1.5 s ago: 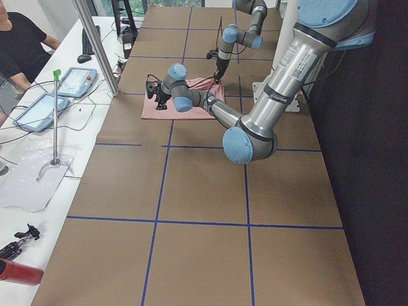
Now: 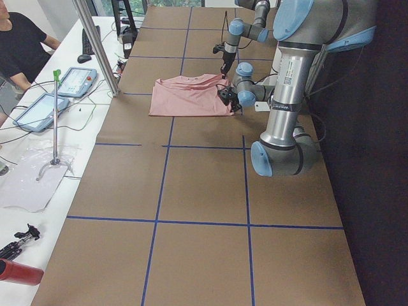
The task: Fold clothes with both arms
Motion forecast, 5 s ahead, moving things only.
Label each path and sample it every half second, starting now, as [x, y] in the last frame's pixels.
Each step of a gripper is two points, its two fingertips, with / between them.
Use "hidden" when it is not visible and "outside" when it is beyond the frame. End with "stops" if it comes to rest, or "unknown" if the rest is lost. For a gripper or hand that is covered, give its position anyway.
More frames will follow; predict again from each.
pink shirt: [192, 97] [192, 97] [192, 97] [195, 95] [200, 93] [197, 94] [194, 95] [191, 94] stops
robot's left gripper: [231, 112]/[227, 106] [233, 114]/[229, 108] [234, 114]/[232, 110] [233, 108]/[233, 108] [240, 89]/[240, 89] [212, 85]/[212, 85] [191, 95]/[191, 95] [177, 100]/[177, 100] [162, 112]/[161, 106] [159, 119]/[159, 112] [144, 157]/[149, 148]
robot's right gripper: [223, 79]/[224, 79] [224, 78]/[224, 78] [224, 78]/[224, 78] [224, 77]/[224, 77] [231, 62]/[231, 62] [209, 62]/[209, 62] [194, 64]/[194, 64] [179, 73]/[180, 73] [161, 71]/[167, 69] [158, 50]/[164, 46] [169, 25]/[169, 19]

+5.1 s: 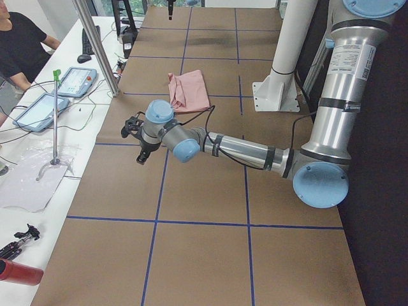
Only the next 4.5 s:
robot's left gripper: [142, 162]/[148, 154] [157, 193]/[163, 181] [190, 218]/[196, 196] [186, 212]/[193, 190] [181, 208]/[189, 186] [174, 206]/[181, 185] stops
robot's right gripper: [170, 21]/[170, 15] [184, 7]/[184, 2] [188, 9]/[187, 4] [189, 11]/[188, 6] stops

